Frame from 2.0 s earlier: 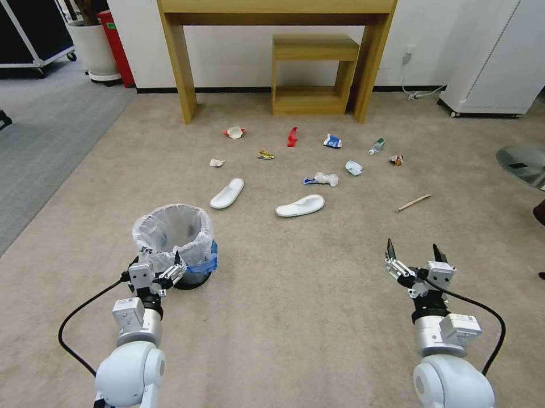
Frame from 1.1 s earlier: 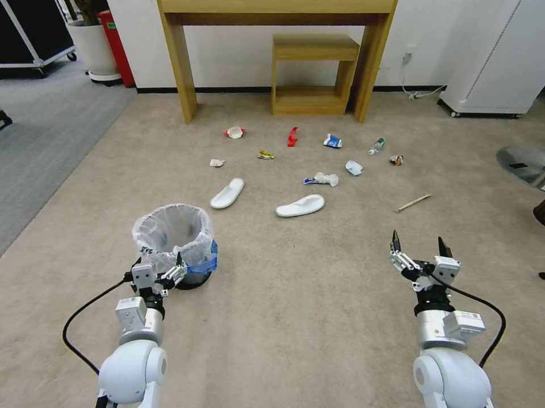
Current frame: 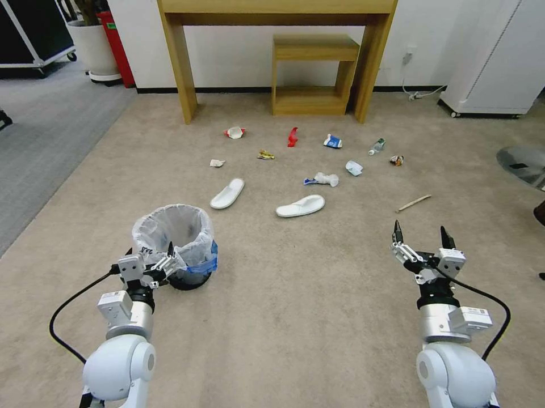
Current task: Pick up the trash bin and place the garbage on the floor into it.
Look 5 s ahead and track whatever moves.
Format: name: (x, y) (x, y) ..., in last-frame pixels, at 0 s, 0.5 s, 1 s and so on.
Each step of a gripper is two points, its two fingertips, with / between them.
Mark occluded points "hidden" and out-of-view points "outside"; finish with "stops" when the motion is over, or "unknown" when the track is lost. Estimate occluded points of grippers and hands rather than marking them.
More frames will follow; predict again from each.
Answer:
trash bin with white liner: (175, 245) (172, 256) (169, 267) (166, 279) (193, 280) (196, 282) (195, 290) (192, 304) stops
white slipper: (301, 207) (302, 214) (303, 221) (305, 228) (322, 228) (325, 228) (326, 233) (328, 240) stops
white slipper: (227, 194) (227, 200) (226, 207) (225, 213) (242, 213) (244, 214) (244, 218) (244, 224) stops
robot's left gripper: (132, 252)/(173, 245) (133, 254)/(173, 247) (131, 256)/(172, 249) (131, 257)/(172, 249) (131, 258)/(172, 250) (131, 260)/(171, 252) (132, 260)/(172, 252) (132, 265)/(172, 257) (136, 287)/(173, 280) (139, 302)/(174, 293) (138, 307)/(173, 300)

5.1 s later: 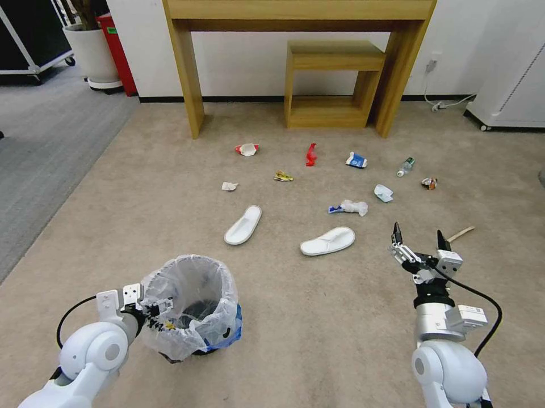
trash bin with white liner: (192, 307) (191, 309) (190, 311) (190, 304) (182, 288) (171, 291) (162, 294) (161, 294) stops
white slipper: (328, 241) (329, 242) (329, 242) (328, 241) (328, 241) (328, 241) (328, 243) (330, 250) (331, 258) (333, 272) (336, 288)
white slipper: (244, 225) (244, 226) (245, 226) (244, 225) (244, 225) (244, 225) (243, 227) (242, 233) (241, 240) (239, 253) (238, 267)
robot's left gripper: (137, 307)/(173, 299) (148, 306)/(166, 302) (157, 309)/(159, 308) (153, 296)/(153, 296) (144, 279)/(144, 279) (129, 277)/(129, 277) (124, 284)/(125, 284) (126, 283)/(126, 283) (121, 285)/(122, 285) stops
robot's right gripper: (441, 233)/(398, 225) (439, 234)/(396, 226) (438, 235)/(396, 227) (435, 234)/(393, 226) (438, 233)/(396, 225) (441, 237)/(399, 227) (449, 238)/(406, 227) (451, 236)/(407, 227) (448, 236)/(404, 227) (446, 236)/(402, 227) (443, 237)/(400, 228)

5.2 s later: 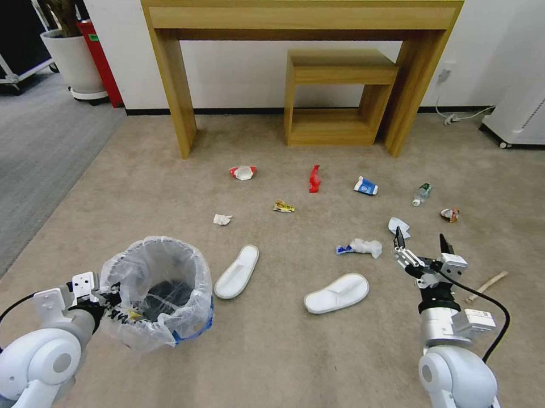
white slipper: (337, 294) (341, 311) (343, 319) (344, 324) (345, 326) (345, 326) (345, 326) (344, 326) (343, 327) (322, 273) (300, 220)
white slipper: (237, 273) (235, 288) (235, 294) (235, 298) stops
robot's right gripper: (443, 237)/(400, 229) (442, 238)/(399, 229) (443, 236)/(400, 227) (438, 242)/(397, 232) (411, 299)/(383, 277) (378, 325)/(354, 303) (364, 330)/(342, 309) (360, 326)/(350, 317) (354, 319)/(354, 318) (358, 287)/(358, 287) (325, 198)/(325, 198)

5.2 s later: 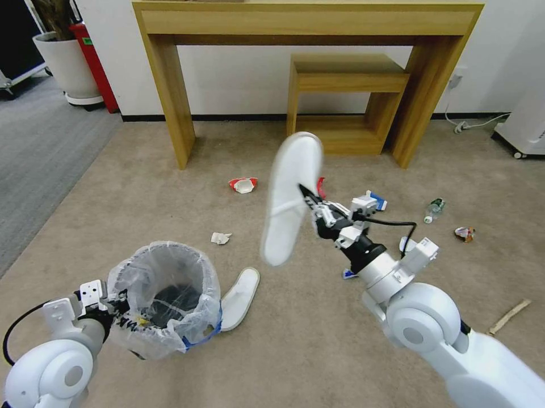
trash bin with white liner: (164, 300) (167, 301) (169, 301) (171, 301) (171, 300) (166, 300) (157, 302) (148, 305) stops
white slipper: (291, 198) (238, 215) (185, 233) (147, 253) (165, 285) (167, 298) (158, 300) (148, 303) stops
robot's left gripper: (126, 292)/(126, 292) (131, 292)/(132, 292) (129, 290)/(130, 290) (130, 290)/(131, 290) (129, 288)/(129, 288) (125, 289)/(126, 289) (110, 294)/(111, 294) (104, 299)/(105, 298) (103, 298)/(104, 298) (101, 300)/(102, 300) (105, 298)/(106, 298)
robot's right gripper: (298, 184)/(298, 184) (239, 180)/(239, 180) (176, 218)/(176, 218) (146, 241)/(146, 241) (152, 244)/(146, 255) (182, 211)/(158, 238) (270, 174)/(240, 195) (315, 185)/(285, 192) (289, 257)/(261, 254) (263, 293)/(234, 290) (261, 294)/(233, 292)

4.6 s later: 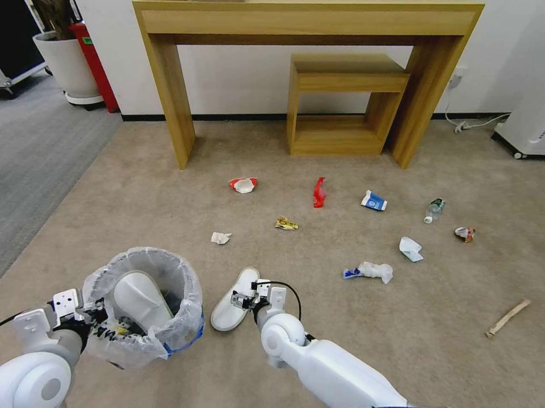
trash bin with white liner: (144, 307) (148, 305) (148, 304) (150, 302) (152, 301) (156, 301) (157, 300) (157, 299) (159, 298) (160, 295) (162, 292)
white slipper: (144, 304) (149, 302) (149, 301) (151, 299) (153, 298) (158, 297) (158, 297) (159, 297) (160, 296) (162, 295) (164, 293)
white slipper: (235, 300) (235, 300) (235, 300) (235, 300) (235, 300) (237, 295) (244, 268) (250, 241) (226, 227) (181, 221) (136, 216)
robot's left gripper: (102, 300)/(102, 300) (106, 298)/(107, 298) (107, 297)/(107, 297) (109, 295)/(110, 295) (112, 293)/(112, 293) (116, 292)/(116, 292) (117, 293)/(117, 293) (115, 292)/(115, 292) (121, 290)/(121, 290) (120, 287)/(120, 287) (120, 285)/(120, 285)
robot's right gripper: (263, 294)/(234, 291) (260, 296)/(232, 295) (249, 298)/(221, 298) (244, 295)/(217, 294) (248, 296)/(225, 297) (236, 300)/(228, 300) (234, 300)/(234, 300) (250, 259)/(249, 259) (246, 202)/(246, 202) (203, 200)/(203, 200) (159, 237)/(159, 237)

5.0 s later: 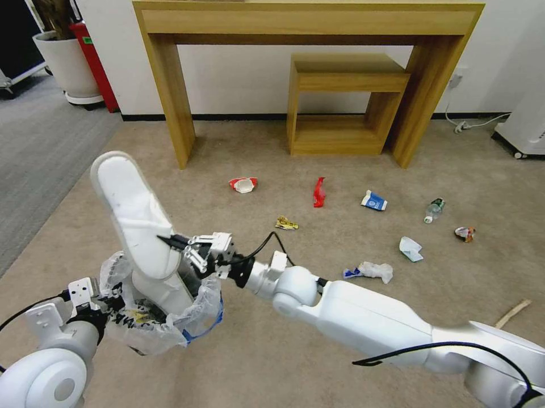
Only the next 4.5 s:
white slipper: (136, 216) (121, 246) (134, 273) (160, 303) (164, 306) (168, 308) (162, 308) (162, 307) stops
robot's right gripper: (159, 237)/(159, 237) (146, 261)/(146, 261) (156, 260)/(152, 271) (193, 214)/(172, 242) (312, 151)/(279, 160) (406, 185)/(367, 184) (428, 204)/(387, 201) (420, 207)/(384, 204) (418, 208)/(378, 206) (412, 206)/(373, 204)

